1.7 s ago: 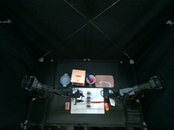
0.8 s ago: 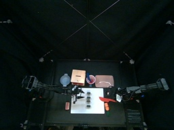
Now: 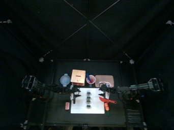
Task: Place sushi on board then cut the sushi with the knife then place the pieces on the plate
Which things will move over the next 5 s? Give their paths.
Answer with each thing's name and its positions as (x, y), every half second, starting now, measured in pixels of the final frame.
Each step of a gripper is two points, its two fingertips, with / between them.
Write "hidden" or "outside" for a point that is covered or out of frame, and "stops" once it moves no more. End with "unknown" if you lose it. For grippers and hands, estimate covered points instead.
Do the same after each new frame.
dark sushi piece: (89, 93) (89, 93) (89, 93) (89, 93) (93, 91) (98, 85) (100, 82) stops
robot's right gripper: (97, 95)/(98, 89) (90, 96)/(91, 90) (88, 96)/(88, 90) (88, 95)/(88, 91) (92, 92)/(93, 89) (98, 84)/(99, 82) (98, 83)/(100, 80) (97, 85)/(99, 81) (92, 97)/(93, 92) (89, 99)/(90, 94) (88, 100)/(89, 94)

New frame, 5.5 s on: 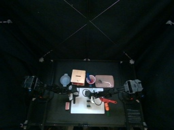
dark sushi piece: (89, 97) (97, 88) (102, 82) (104, 81) stops
dark sushi piece: (88, 102) (88, 102) (88, 102) (88, 102) (88, 102) (88, 102) (88, 101) (89, 101) (89, 101) (96, 91) (103, 84)
robot's right gripper: (90, 97)/(90, 94) (99, 87)/(100, 84) (103, 82)/(105, 79) (101, 82)/(103, 80) (102, 82)/(105, 79) (96, 93)/(97, 89) (91, 103)/(91, 97) (88, 104)/(88, 98) (88, 103)/(88, 99) (95, 89)/(97, 86) (104, 80)/(106, 78)

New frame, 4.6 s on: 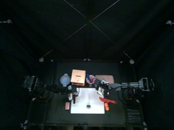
dark sushi piece: (97, 88) (104, 83) (107, 80) (108, 80) (108, 80) (108, 80) (108, 80) (108, 80) hidden (108, 80) (108, 80)
dark sushi piece: (89, 106) (89, 106) (89, 106) (89, 106) (89, 106) (89, 106) (89, 106) (90, 102) (98, 88) (106, 78) (109, 78)
robot's right gripper: (97, 87)/(99, 84) (105, 80)/(107, 78) (106, 80)/(108, 79) (104, 81)/(108, 78) (97, 92)/(99, 87) (92, 109)/(92, 103) (89, 110)/(88, 104) (88, 105)/(88, 101) (98, 85)/(100, 82) (106, 78)/(109, 77) (108, 78)/(111, 77)

